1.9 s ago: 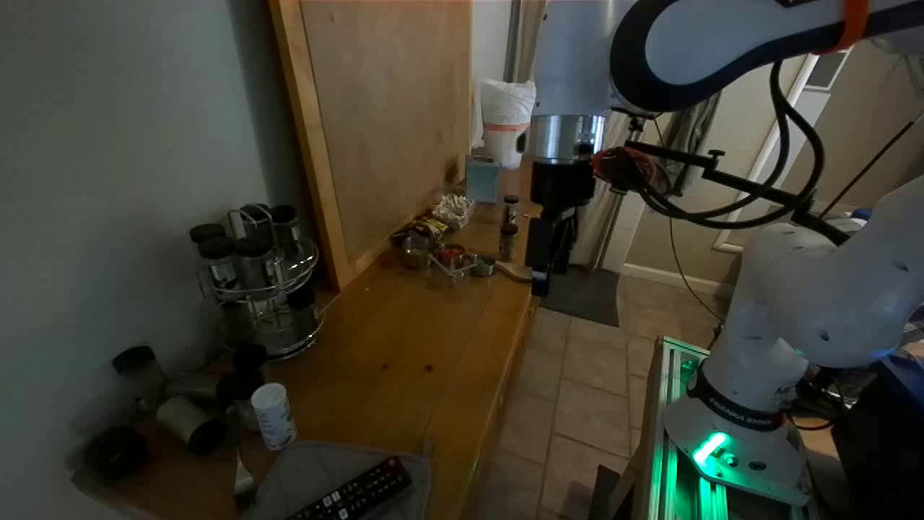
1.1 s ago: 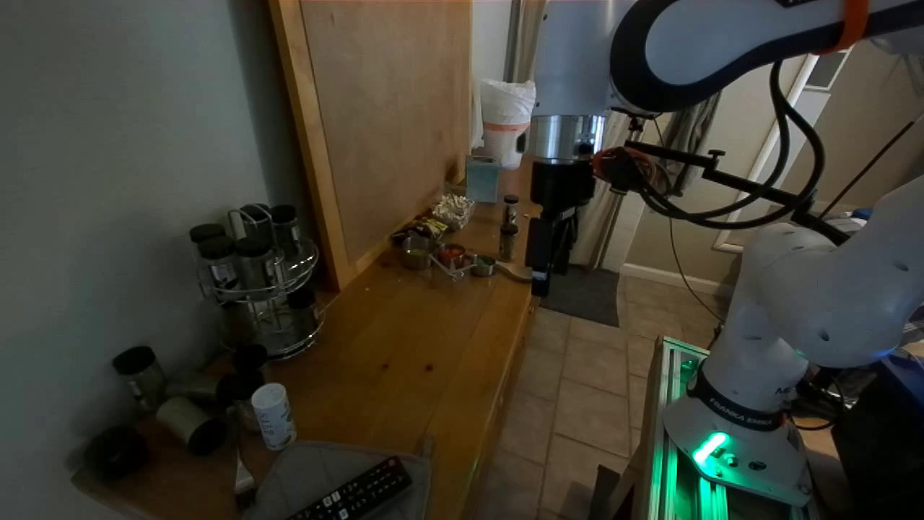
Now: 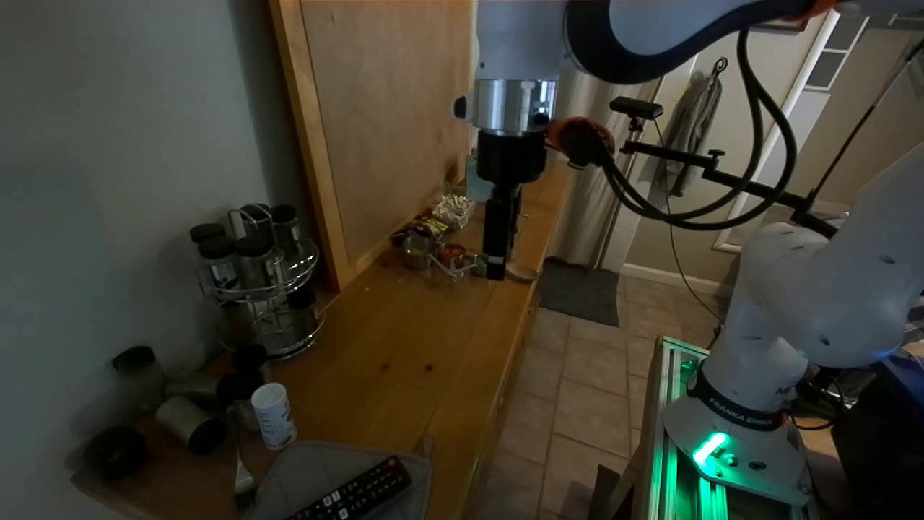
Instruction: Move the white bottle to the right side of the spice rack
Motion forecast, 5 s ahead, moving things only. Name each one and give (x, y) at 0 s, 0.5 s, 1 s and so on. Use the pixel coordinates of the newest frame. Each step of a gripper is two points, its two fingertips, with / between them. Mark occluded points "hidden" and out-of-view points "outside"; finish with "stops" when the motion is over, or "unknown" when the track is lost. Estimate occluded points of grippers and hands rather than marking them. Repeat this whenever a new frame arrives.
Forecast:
gripper: (505, 247)/(495, 276) (449, 244)/(447, 283) (432, 252)/(431, 293) (414, 329)/(390, 382) (413, 383)/(363, 442) (412, 382)/(364, 440) (403, 378)/(350, 429) (369, 399)/(309, 443) (348, 385)/(288, 428) (324, 391)/(261, 433) (315, 393)/(256, 432)

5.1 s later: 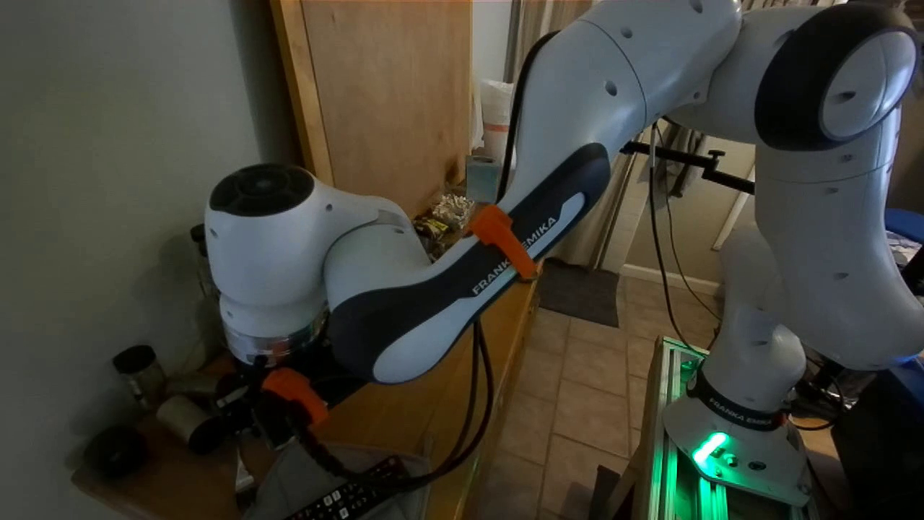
white bottle: (273, 416) hidden hidden hidden (381, 370) (408, 347) (420, 341) (416, 308) (389, 288) (371, 284) (362, 282)
black remote control: (349, 495) (349, 495) (349, 495) (363, 502) (377, 509) stops
gray pot holder: (338, 490) (338, 490) (338, 490) (348, 494) (358, 499) stops
gripper: (307, 395)/(256, 428) (298, 394)/(254, 422) (286, 399)/(256, 419) (298, 399)/(268, 421) (377, 359)/(353, 378) (422, 325)/(401, 340) (428, 325)/(407, 339) (427, 292)/(410, 305) (397, 271)/(382, 282) (377, 271)/(364, 283) (367, 269)/(355, 280)

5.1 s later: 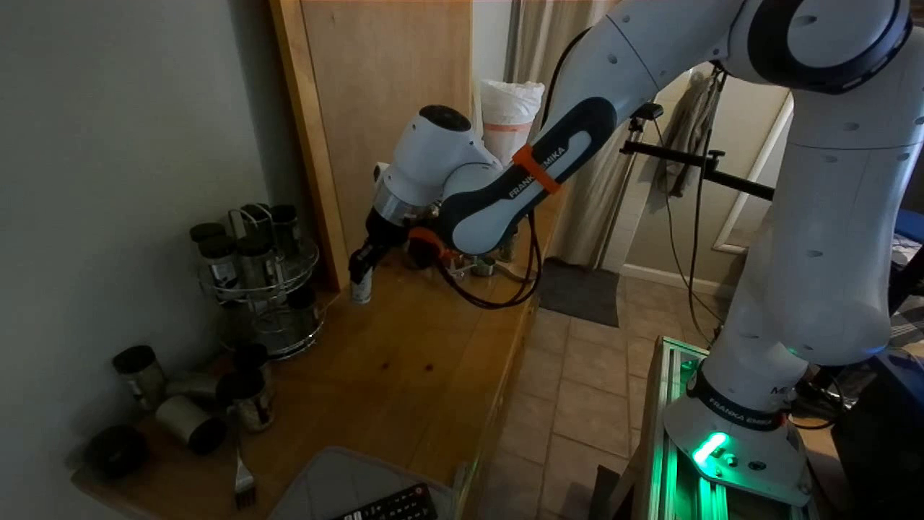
white bottle: (361, 282) (360, 281) (351, 279) (338, 279) (333, 281) (331, 281) (330, 280) (329, 283) (328, 290) stops
gripper: (367, 269)/(355, 280) (367, 270)/(355, 281) (358, 265)/(346, 276) (343, 266)/(332, 277) (339, 269)/(328, 281) (334, 269)/(324, 280) (334, 267)/(325, 279) (335, 269)/(327, 281) (335, 269)/(322, 288) (340, 268)/(324, 292) (351, 264)/(339, 289)

